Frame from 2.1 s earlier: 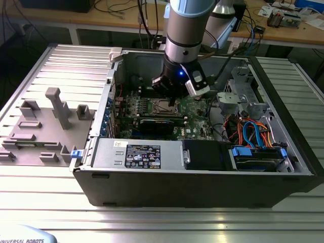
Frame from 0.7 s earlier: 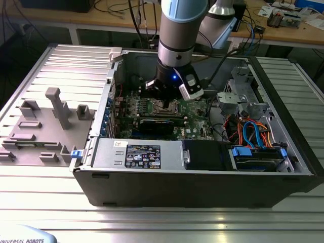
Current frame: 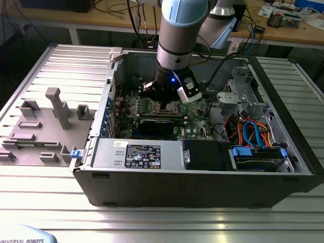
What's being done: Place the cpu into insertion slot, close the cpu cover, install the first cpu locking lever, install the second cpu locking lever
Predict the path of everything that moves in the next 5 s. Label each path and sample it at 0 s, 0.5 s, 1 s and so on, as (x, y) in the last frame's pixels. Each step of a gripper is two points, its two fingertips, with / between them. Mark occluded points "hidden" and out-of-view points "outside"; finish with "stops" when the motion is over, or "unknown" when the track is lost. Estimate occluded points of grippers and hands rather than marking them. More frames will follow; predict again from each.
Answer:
gripper: (163, 108)/(163, 108) (158, 108)/(158, 108) (158, 108)/(158, 108) (157, 109)/(157, 109) (156, 110)/(156, 110) (156, 111)/(156, 111) stops

